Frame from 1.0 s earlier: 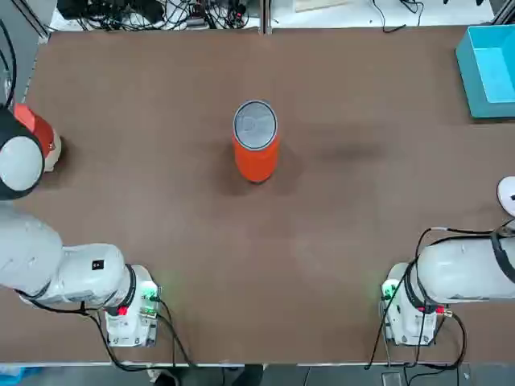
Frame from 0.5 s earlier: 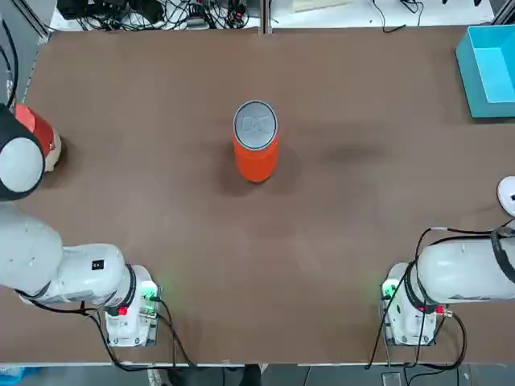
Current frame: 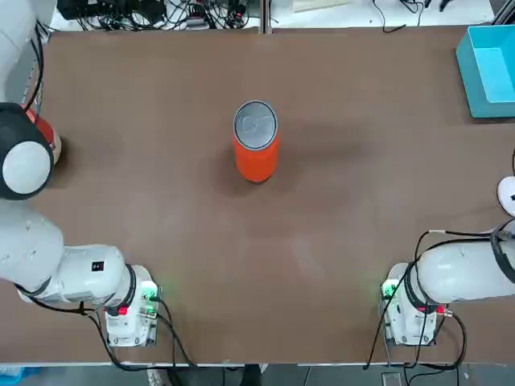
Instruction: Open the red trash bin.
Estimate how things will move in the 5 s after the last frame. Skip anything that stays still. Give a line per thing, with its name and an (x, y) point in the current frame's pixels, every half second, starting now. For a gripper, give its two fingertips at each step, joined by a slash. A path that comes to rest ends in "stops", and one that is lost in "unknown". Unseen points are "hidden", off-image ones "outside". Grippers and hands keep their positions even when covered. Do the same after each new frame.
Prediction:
grey trash bin lid: (255, 125) (255, 125) (255, 125) (255, 125) (255, 125) (255, 125) (255, 125) (254, 123) (250, 118) stops
left gripper: outside (187, 73)/(189, 73) (217, 92)/(220, 92) (230, 113)/(233, 113) (232, 119)/(235, 119) (233, 121)/(235, 120) (233, 121)/(235, 120) (233, 121)/(235, 120) (233, 121)/(236, 120) (230, 108)/(232, 107) (212, 76)/(216, 76)
right gripper: (426, 8)/(441, 11) (373, 19)/(376, 18) (317, 56)/(319, 56) (282, 102)/(284, 102) (271, 120)/(273, 120) (265, 126)/(267, 126) (263, 127)/(265, 127) (265, 122)/(267, 122) (271, 109)/(273, 109) (313, 63)/(317, 64) (376, 20)/(383, 25)

